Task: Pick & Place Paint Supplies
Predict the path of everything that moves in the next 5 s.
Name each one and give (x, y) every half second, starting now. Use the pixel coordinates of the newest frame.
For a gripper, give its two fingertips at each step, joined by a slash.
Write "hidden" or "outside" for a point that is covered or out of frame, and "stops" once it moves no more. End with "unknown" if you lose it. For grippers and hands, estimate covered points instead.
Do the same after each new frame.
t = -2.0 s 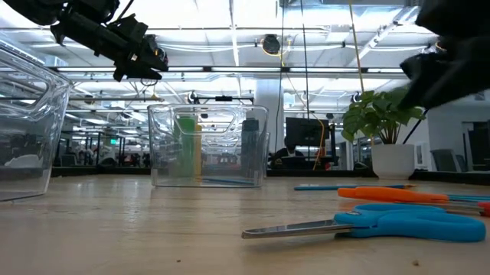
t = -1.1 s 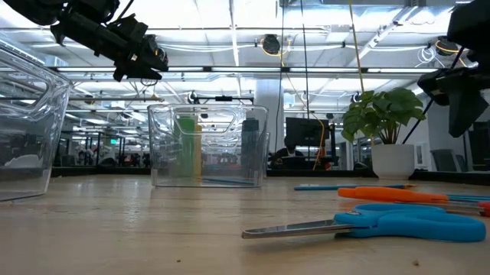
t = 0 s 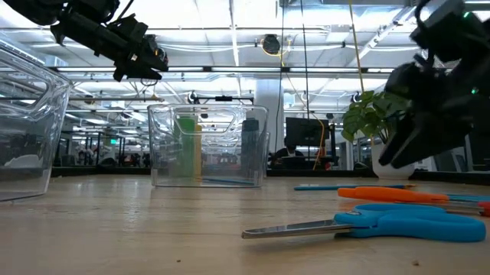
blue paintbrush: (354, 186) (354, 186) (353, 187) (353, 188) (350, 187) (348, 186) (351, 179) (348, 162) (345, 145) (339, 130) (334, 105)
blue paintbrush: (358, 188) (358, 188) (388, 189) (412, 190) stops
robot's right gripper: (388, 149)/(378, 148) (384, 161)/(377, 159) (390, 164)/(382, 163) (393, 185)/(385, 181) (397, 188)/(394, 187) (401, 191)/(401, 190) (394, 167)/(394, 167) (386, 149)/(386, 149) (381, 136)/(381, 136) (373, 126)/(373, 126) (367, 107)/(367, 107)

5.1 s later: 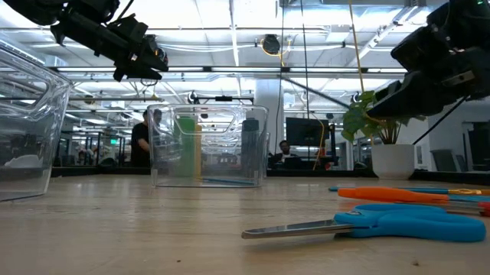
blue paintbrush: (333, 100) (333, 71) (334, 58) (346, 44) (359, 30) (351, 28) (333, 29) (297, 31) (261, 34) (242, 38) (244, 52)
robot's right gripper: (366, 100)/(366, 100) (366, 79)/(366, 79) (367, 67)/(367, 67) (377, 61)/(377, 61) (385, 44)/(385, 44) (372, 44)/(372, 44) (355, 47)/(355, 47) (326, 50)/(326, 50) (275, 61)/(275, 61) (269, 49)/(269, 49) (270, 57)/(270, 57)

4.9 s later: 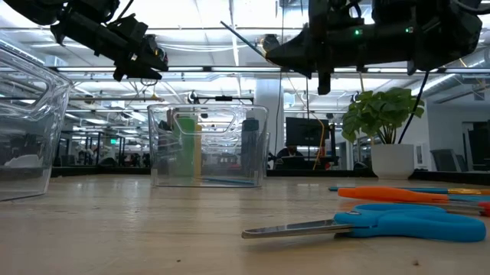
blue paintbrush: (249, 44) (225, 81) (220, 94) (220, 120) (220, 171) (220, 181) stops
robot's right gripper: (270, 55)/(270, 55) (249, 90)/(249, 90) (246, 106)/(246, 106) (245, 106)/(247, 108) (241, 93)/(246, 101) (274, 30)/(273, 40) (372, 44)/(359, 54) (433, 113)/(417, 116) (475, 171)/(456, 171) (466, 181)/(454, 180) (454, 179)/(454, 179)

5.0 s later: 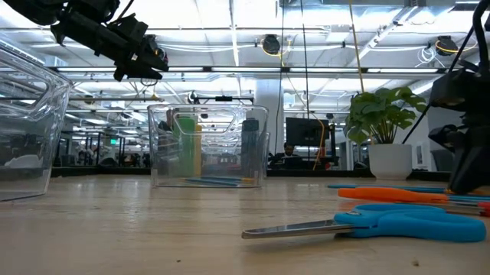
blue paintbrush: (408, 189) (393, 173) (342, 70) (314, 42) hidden hidden hidden hidden hidden hidden hidden
robot's right gripper: (454, 179)/(454, 179) (436, 156)/(436, 156) (372, 74)/(372, 74) (337, 52)/(337, 52) outside outside outside outside outside outside outside

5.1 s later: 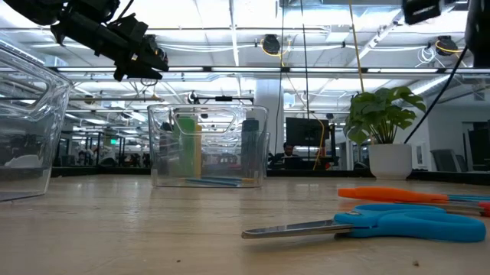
blue paintbrush: hidden hidden hidden hidden (220, 96) (221, 117) (221, 155) (221, 179) stops
robot's right gripper: outside outside outside (232, 83)/(232, 83) (241, 95)/(241, 95) (247, 108)/(247, 108) (247, 112)/(247, 112) (245, 111)/(250, 114) (246, 67)/(250, 71) (317, 16)/(310, 26) (404, 119)/(390, 122)

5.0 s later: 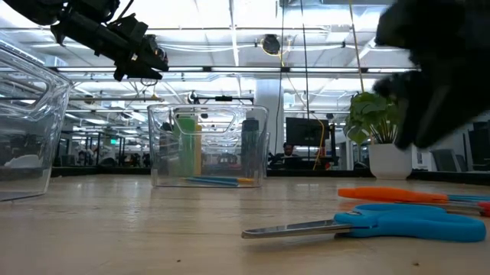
blue paintbrush: (452, 197) (452, 197) (451, 197) (450, 197) (449, 197) (447, 196) (440, 190) (426, 174) (386, 112) (320, 59) (276, 14)
robot's right gripper: (408, 128)/(394, 131) (409, 162)/(394, 162) (406, 181)/(390, 182) (389, 186)/(376, 185) (386, 187)/(378, 186) (381, 186)/(380, 186) (356, 166)/(356, 166) (334, 136)/(334, 136) (293, 52)/(293, 52) outside outside

